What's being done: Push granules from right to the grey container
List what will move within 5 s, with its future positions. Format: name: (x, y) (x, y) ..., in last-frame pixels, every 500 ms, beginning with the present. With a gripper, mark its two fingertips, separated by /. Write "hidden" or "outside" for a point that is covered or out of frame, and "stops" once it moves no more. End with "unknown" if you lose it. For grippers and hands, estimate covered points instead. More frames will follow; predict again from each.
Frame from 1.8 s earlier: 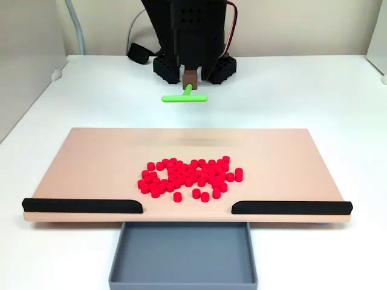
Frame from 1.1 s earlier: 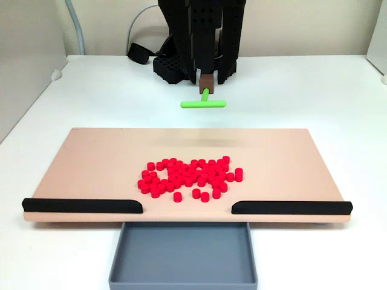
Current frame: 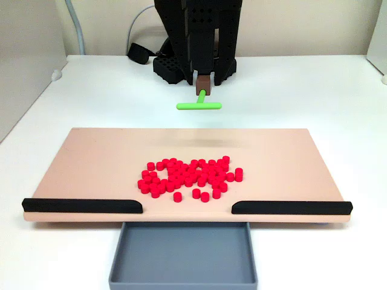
green T-shaped pusher with brown handle: (201, 95) (201, 95) (199, 98) (168, 101) (148, 104) (126, 112) (101, 130) (93, 151) (98, 166) (100, 169) (101, 172)
gripper: (195, 81)/(202, 81) (195, 81)/(202, 81) (193, 83)/(200, 84) (158, 83)/(165, 83) (130, 95)/(136, 92) (102, 102)/(107, 99) (66, 123)/(71, 119) (62, 147)/(68, 142) (65, 161)/(70, 156) (68, 165)/(73, 161) (68, 173)/(74, 168)

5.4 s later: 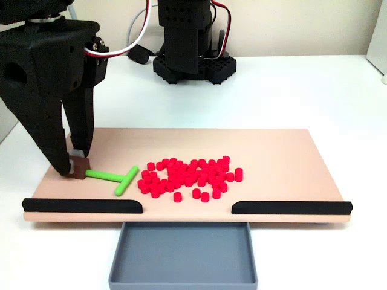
green T-shaped pusher with brown handle: (101, 175) (101, 175) (103, 176) (107, 177) (111, 178) (114, 179) (117, 181) (119, 182) (129, 184) (134, 187) (137, 190)
gripper: (69, 174)/(74, 169) (70, 175)/(75, 170) (74, 177)/(79, 171) (79, 178)/(84, 172) (78, 178)/(84, 173) (84, 180)/(90, 174) (87, 181)/(92, 175) (90, 180)/(95, 175) (99, 181)/(105, 176) (105, 182)/(112, 176) (105, 182)/(113, 177)

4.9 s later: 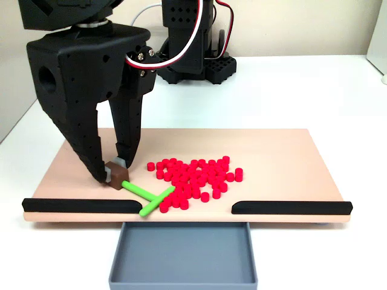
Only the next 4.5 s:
green T-shaped pusher with brown handle: (137, 190) (139, 192) (144, 196) (148, 197) (150, 190) (141, 148) (168, 118) (194, 88) (198, 88) (200, 88)
gripper: (104, 181)/(111, 177) (111, 183)/(119, 178) (120, 183)/(128, 179) (123, 183)/(133, 180) (129, 182)/(138, 179) (119, 136)/(130, 134) (167, 73)/(176, 74) (186, 72)/(195, 72) (192, 72)/(199, 72) (198, 72)/(207, 73)

